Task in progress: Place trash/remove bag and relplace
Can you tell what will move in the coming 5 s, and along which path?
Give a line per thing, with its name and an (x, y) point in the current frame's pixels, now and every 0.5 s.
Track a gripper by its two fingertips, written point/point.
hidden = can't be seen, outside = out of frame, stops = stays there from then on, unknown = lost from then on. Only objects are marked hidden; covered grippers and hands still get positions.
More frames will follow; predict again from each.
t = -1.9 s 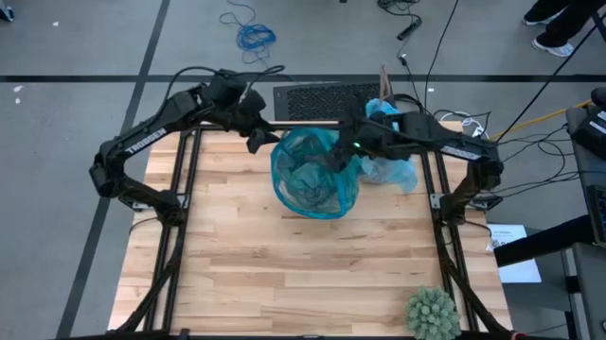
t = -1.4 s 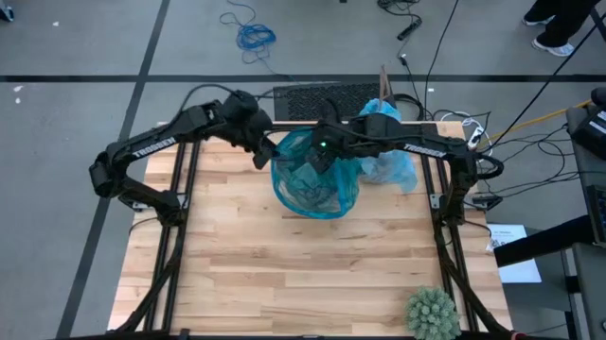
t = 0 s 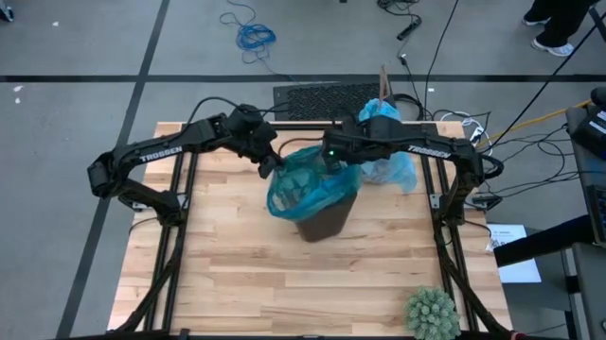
grey trash bin: (317, 196) (315, 194) (313, 192) (313, 192) (313, 191) (312, 189) (308, 185) stops
robot's right gripper: (350, 151)/(350, 151) (353, 168)/(353, 168) (348, 180)/(348, 180) (359, 166)/(363, 166) (333, 148)/(346, 139) (336, 153)/(345, 143) (344, 141)/(344, 140) (338, 161)/(338, 161) (346, 179)/(346, 179) (354, 160)/(357, 157) (335, 182)/(336, 182)

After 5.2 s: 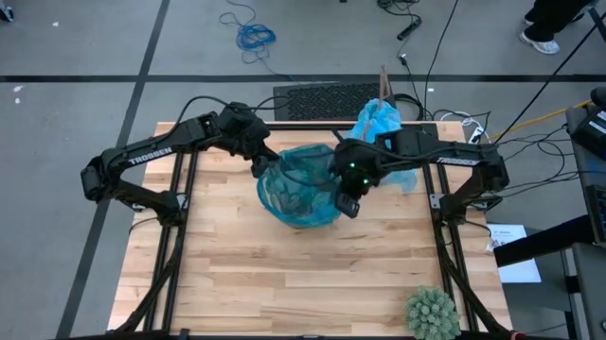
robot's left gripper: (278, 157)/(278, 158) (278, 157)/(278, 157) (278, 156)/(278, 157) (278, 159)/(278, 160) (278, 159)/(279, 159) (279, 159)/(282, 166) (277, 143)/(280, 152) (256, 191)/(256, 192) (282, 210)/(282, 211) (286, 225)/(286, 225) (284, 221)/(284, 221)
robot's right gripper: (334, 199)/(334, 199) (353, 204)/(353, 204) (342, 215)/(342, 215) (340, 216)/(340, 216) (342, 216)/(342, 216) (340, 217)/(340, 217) (338, 217)/(338, 217) (337, 215)/(337, 215) (337, 213)/(337, 213) (337, 210)/(337, 210) (343, 198)/(343, 198)

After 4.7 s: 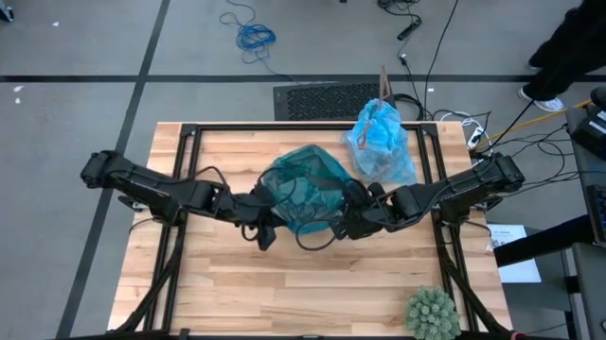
robot's left gripper: (286, 224)/(286, 224) (283, 219)/(283, 219) (284, 217)/(284, 217) (288, 213)/(288, 213) (289, 215)/(289, 215) (284, 217)/(284, 217) (285, 221)/(285, 221) (288, 227)/(289, 230) (288, 217)/(291, 226) (267, 179)/(272, 189) (248, 152)/(254, 160)
robot's right gripper: (338, 206)/(338, 206) (343, 199)/(343, 199) (341, 199)/(341, 199) (305, 185)/(305, 185) (296, 195)/(296, 195) (303, 202)/(303, 202) (305, 205)/(305, 205) (296, 193)/(296, 193) (293, 186)/(293, 186) (297, 188)/(297, 188) (307, 197)/(307, 197)

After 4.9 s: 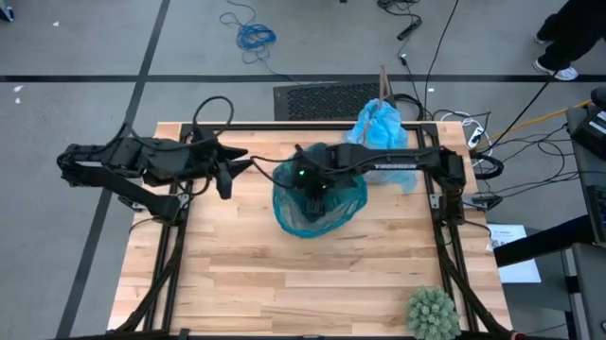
robot's right gripper: (306, 193)/(306, 193) (309, 202)/(309, 202) (311, 203)/(311, 203) (313, 204)/(313, 204) (313, 205)/(313, 205) (318, 206)/(318, 206) (315, 209)/(315, 209) (310, 203)/(310, 203) (311, 199)/(311, 199) (310, 201)/(310, 201) (311, 209)/(311, 209)

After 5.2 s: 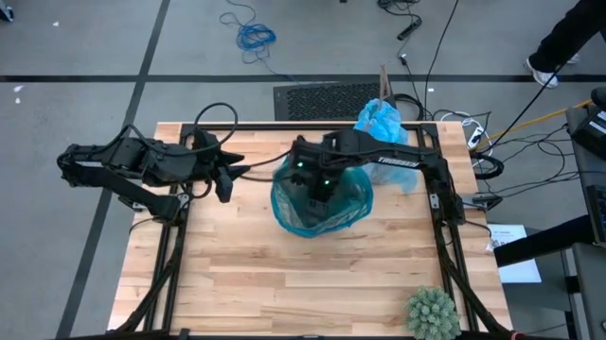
grey trash bin: (320, 190) (319, 190) (322, 191) (326, 193) (343, 219) (350, 223) (350, 223) (348, 227) stops
teal bin liner: (320, 190) (319, 190) (324, 185) (328, 179) (355, 195) (358, 195) (357, 195) (353, 196) stops
robot's right gripper: (311, 207)/(311, 207) (308, 193)/(308, 193) (321, 151)/(321, 151) (328, 143)/(328, 143) (327, 153)/(327, 153) (343, 175)/(344, 173) (343, 190)/(347, 180) (336, 188)/(336, 188) (335, 198)/(335, 198) (334, 209)/(336, 202) (336, 202)/(338, 192)

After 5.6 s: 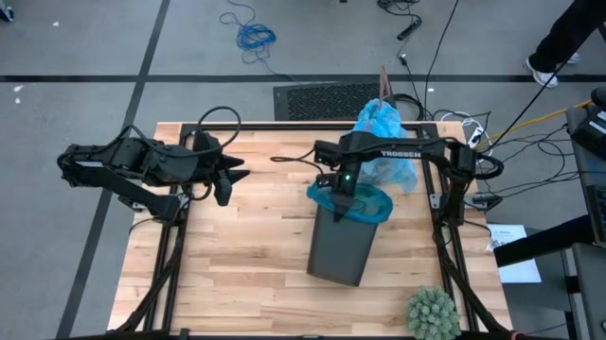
grey trash bin: (346, 231) (346, 225) (327, 175) (325, 181) (314, 186) stops
teal bin liner: (350, 201) (350, 196) (339, 160) (331, 174) (314, 185) (315, 186) (315, 186) (316, 185) (317, 184) (318, 185) (318, 189)
robot's left gripper: (244, 162)/(250, 171) (243, 162)/(249, 171) (244, 161)/(249, 170) (243, 161)/(249, 169) (243, 161)/(249, 170) (243, 161)/(249, 169) (266, 162)/(266, 162) (284, 167)/(284, 167) (281, 165)/(281, 165) (278, 164)/(278, 164) (280, 170)/(280, 170)
robot's right gripper: (335, 222)/(336, 217) (332, 224)/(332, 224) (318, 196)/(318, 196) (322, 219)/(322, 219) (318, 226)/(317, 218) (316, 233)/(313, 212) (305, 214)/(305, 195) (347, 142)/(347, 141) (335, 149)/(335, 149) (335, 144)/(335, 144) (332, 160)/(332, 160)

